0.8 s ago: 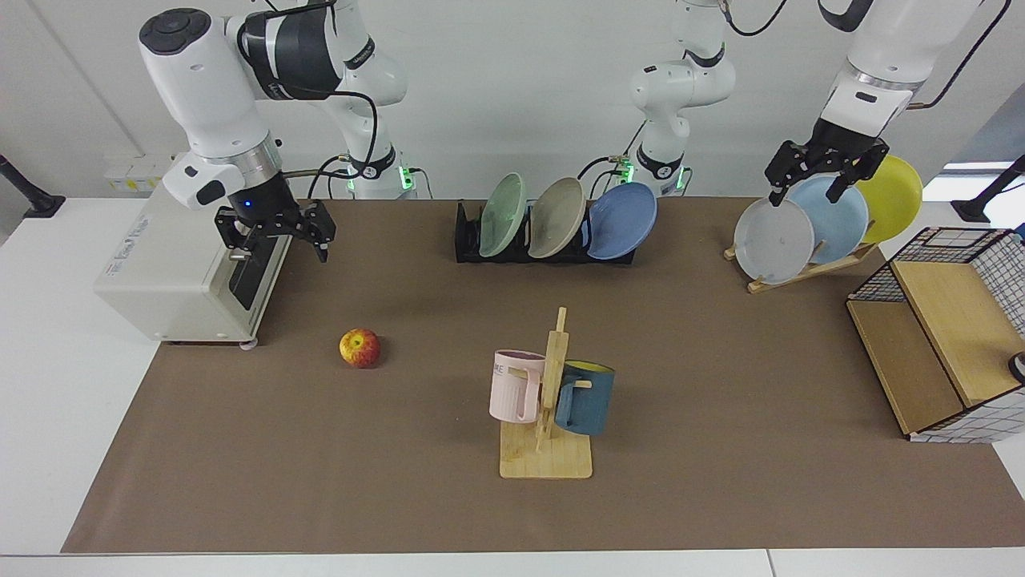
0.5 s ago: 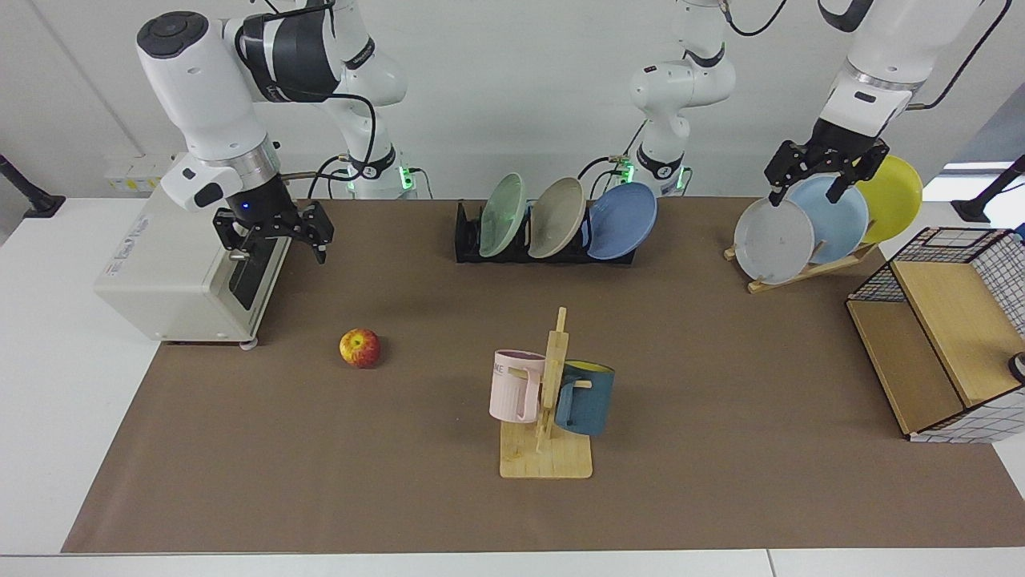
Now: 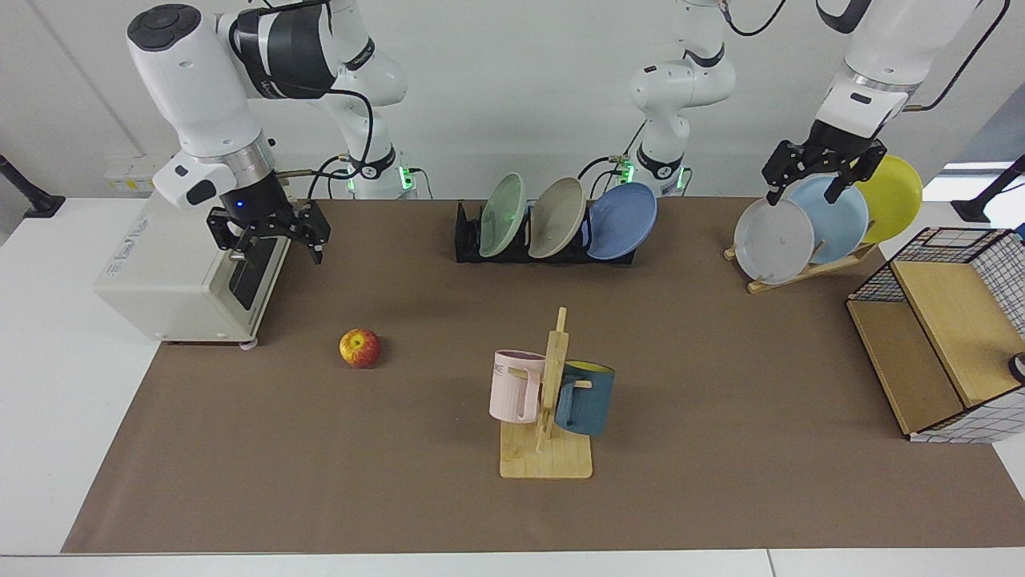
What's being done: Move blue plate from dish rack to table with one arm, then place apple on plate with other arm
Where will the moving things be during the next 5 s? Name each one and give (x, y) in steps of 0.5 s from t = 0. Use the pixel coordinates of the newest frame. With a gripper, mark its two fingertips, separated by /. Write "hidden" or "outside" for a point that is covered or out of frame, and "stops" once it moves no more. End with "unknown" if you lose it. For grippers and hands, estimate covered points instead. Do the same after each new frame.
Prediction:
red-yellow apple: (360, 348) (360, 348) (360, 348) (360, 348) (360, 348) (360, 348) (360, 347) (351, 336) (336, 318) (323, 290) (315, 273)
blue plate: (620, 221) (620, 221) (620, 221) (620, 221) (620, 221) (620, 221) (622, 224) (630, 229) (638, 227) (654, 264) (639, 299)
robot's left gripper: (774, 203)/(828, 200) (762, 202)/(818, 197) (666, 207)/(713, 195) (650, 206)/(692, 191) (634, 218)/(668, 205) (637, 221)/(663, 211) (654, 221)/(663, 217) (666, 213)/(669, 212) (677, 196)/(679, 195) (721, 232)/(723, 231) (676, 292)/(678, 292)
robot's right gripper: (262, 268)/(320, 264) (276, 301)/(332, 298) (312, 338)/(364, 334) (328, 351)/(377, 348) (337, 364)/(382, 361) (342, 366)/(386, 364) (347, 362)/(385, 360) (341, 354)/(376, 352) (319, 323)/(358, 321) (307, 292)/(348, 289) (305, 290)/(346, 288)

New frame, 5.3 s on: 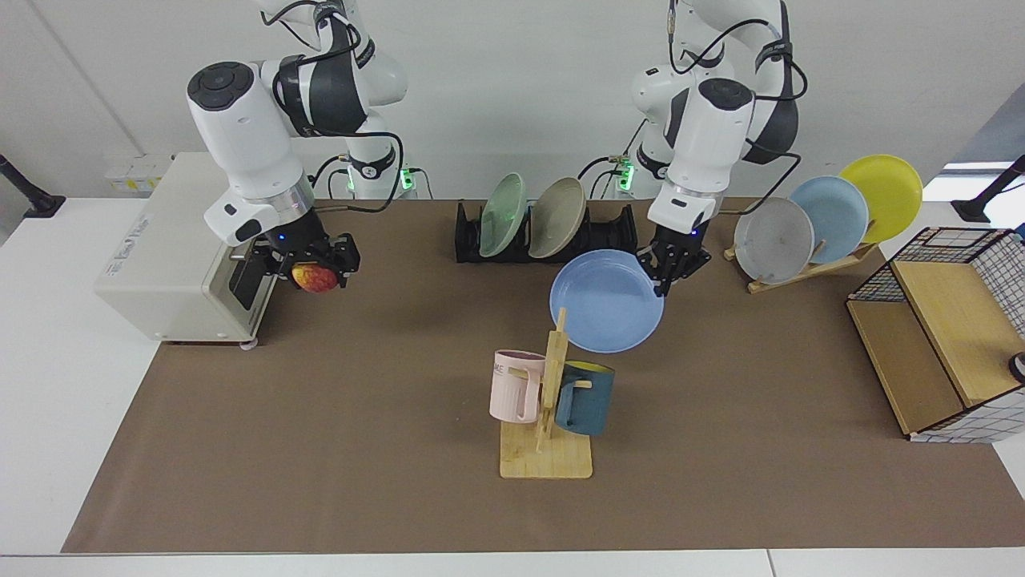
red-yellow apple: (315, 274) (315, 274) (317, 274) (318, 274) (365, 271) (444, 277) (516, 285) (543, 293) (544, 298) stops
blue plate: (607, 301) (569, 308) (542, 296) stops
robot's left gripper: (628, 306)/(630, 306) (593, 307)/(595, 307) (580, 300)/(582, 300) (572, 300)/(596, 303) (612, 314)/(655, 314) (706, 278)/(756, 272) (772, 231)/(824, 221) (783, 228)/(835, 219) (781, 229)/(833, 219) (773, 229)/(825, 221) (768, 228)/(819, 221)
robot's right gripper: (305, 290)/(346, 288) (305, 290)/(346, 288) (306, 290)/(346, 288) (307, 291)/(348, 289) (346, 286)/(385, 286) (451, 293)/(487, 295) (522, 298)/(554, 301) (532, 305)/(563, 309) (519, 305)/(560, 310) (495, 286)/(542, 290) (379, 308)/(431, 309)

